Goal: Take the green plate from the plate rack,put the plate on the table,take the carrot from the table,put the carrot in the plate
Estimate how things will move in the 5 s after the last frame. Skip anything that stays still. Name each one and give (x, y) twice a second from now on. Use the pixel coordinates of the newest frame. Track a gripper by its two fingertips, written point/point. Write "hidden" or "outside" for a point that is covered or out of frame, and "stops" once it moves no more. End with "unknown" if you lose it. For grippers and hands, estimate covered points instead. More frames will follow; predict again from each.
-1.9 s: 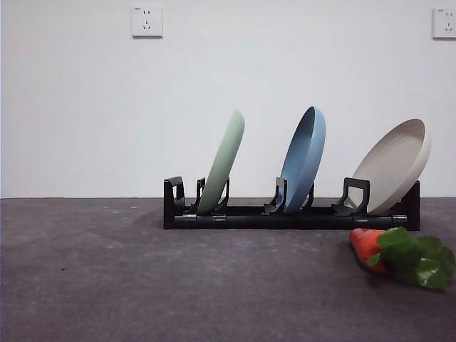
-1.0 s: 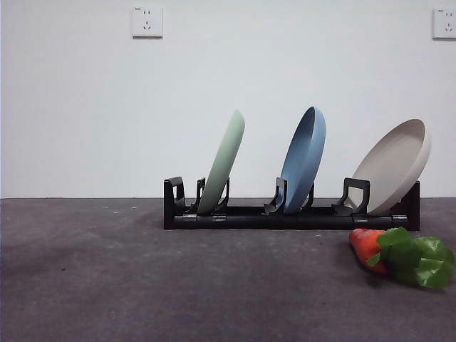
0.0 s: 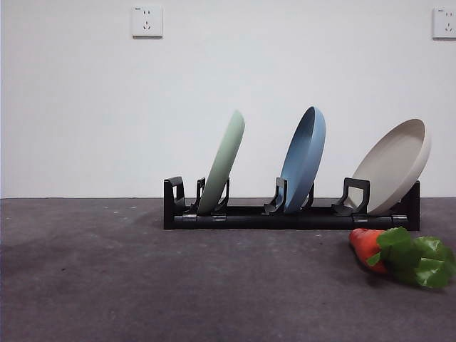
green plate: (222, 162) (222, 162) (222, 162) (222, 162) (222, 162) (223, 161) (219, 129) (188, 70) (183, 124) (218, 210) (239, 251)
left gripper: outside outside outside (176, 82)/(219, 55) (217, 137)/(250, 129) (230, 134)/(242, 134) (228, 102)/(239, 103) (200, 25)/(208, 27) (203, 102)/(209, 106) (231, 217)/(236, 225) (243, 268)/(250, 284)

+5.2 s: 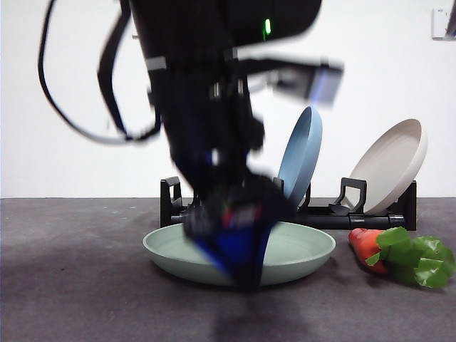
carrot with green leaves: (402, 256) (402, 256) (411, 257) (381, 178) (264, 217) (260, 244) stops
right gripper: outside (358, 194)/(440, 209) (370, 263)/(424, 249) (346, 184)/(387, 175) (223, 225)/(267, 213) (216, 226)/(273, 223) (204, 170)/(288, 187) outside outside outside outside

